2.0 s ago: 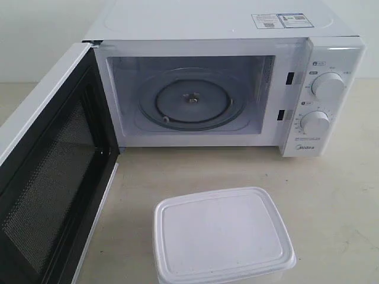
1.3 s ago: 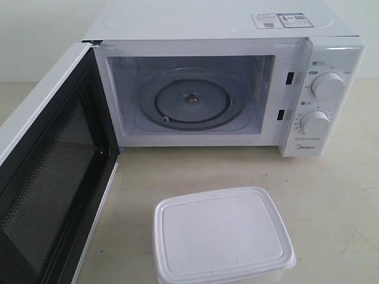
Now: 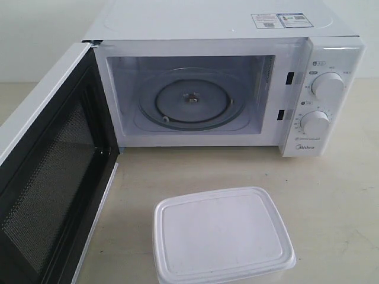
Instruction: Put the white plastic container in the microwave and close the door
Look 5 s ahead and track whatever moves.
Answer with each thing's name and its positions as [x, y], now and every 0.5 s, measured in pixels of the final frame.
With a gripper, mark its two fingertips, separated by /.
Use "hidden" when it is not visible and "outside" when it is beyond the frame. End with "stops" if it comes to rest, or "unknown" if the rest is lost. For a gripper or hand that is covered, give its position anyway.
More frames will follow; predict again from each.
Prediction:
white plastic container: [223, 238] [223, 238] [223, 238] [223, 238] [223, 238] [223, 238] [223, 238] [221, 236] [217, 232] [212, 226] [195, 229]
robot's right gripper: outside outside outside outside outside [303, 110]/[303, 110] [240, 237]/[259, 269] [220, 256]/outside [232, 239]/[244, 276] [246, 240]/[247, 243] [230, 246]/[232, 248]

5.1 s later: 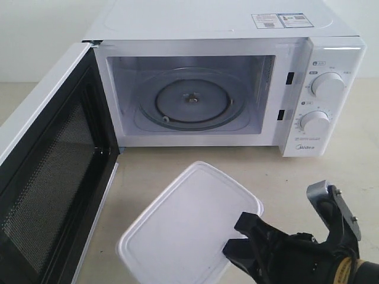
white plastic container: [190, 231] [191, 238] [192, 240] [192, 240] [192, 240] [190, 239] [190, 221] [189, 202] [190, 180] [196, 144] [190, 133]
robot's right gripper: [228, 248]/[230, 250] [230, 219]/[254, 240] [220, 232]/[239, 264] [225, 226]/[244, 258] [227, 241]/[242, 263] [218, 238]/[235, 260] [225, 248]/[229, 252] [221, 230]/[223, 232] [227, 182]/[228, 184] [227, 164]/[228, 166] [212, 150]/[212, 152]

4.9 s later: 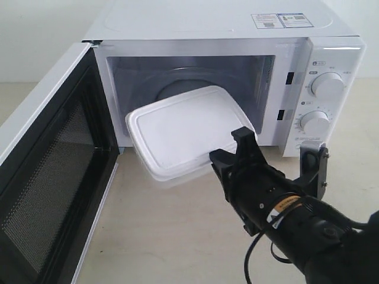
white plastic container: [191, 136] [186, 116] [187, 96] [192, 96] [194, 91] [197, 96] [198, 101] [198, 101] [198, 101] [198, 101] [196, 96]
robot's right gripper: [214, 155]/[214, 157] [201, 136]/[202, 138] [199, 113]/[199, 115] [200, 114]/[200, 116] [200, 110]/[200, 112] [203, 103]/[204, 105] [194, 94]/[197, 116] [188, 143]/[191, 144] [197, 142]/[197, 142] [198, 121]/[198, 121] [194, 107]/[194, 107]

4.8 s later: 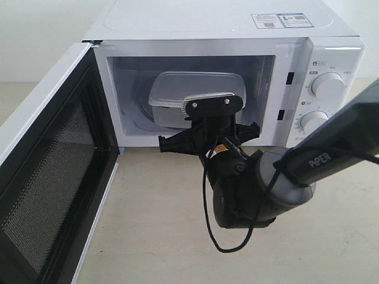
white plastic container: [197, 99] [195, 91] stops
robot's right gripper: [197, 112]/[197, 112] [193, 99]/[193, 99] [207, 110]/[207, 110] [222, 152]/[222, 152] [203, 162]/[203, 162] [229, 137]/[229, 137] outside outside outside outside outside

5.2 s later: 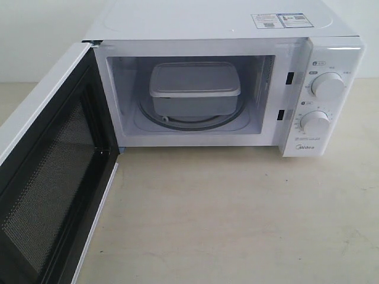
microwave door: [52, 173] [52, 173] [52, 173] [52, 173] [54, 174] [57, 175] [60, 176] [60, 175] [60, 176] [69, 178] [140, 168]
robot's left gripper: outside outside outside outside outside outside outside outside outside [26, 192]/[27, 193] [94, 169]/[95, 170]

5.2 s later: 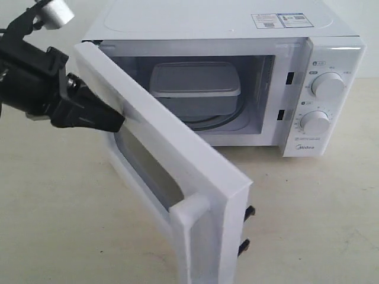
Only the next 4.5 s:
microwave door: [168, 164] [195, 124] [201, 109] stops
robot's left gripper: [122, 127]/[123, 128] [134, 80]/[135, 81] [130, 69]/[131, 70] [133, 82]/[134, 83] [134, 69]/[135, 70] [134, 69]/[135, 70] stops
robot's right gripper: outside outside outside outside outside [323, 57]/[323, 57] [321, 38]/[321, 38] outside [310, 79]/[310, 79] [251, 62]/[251, 62]

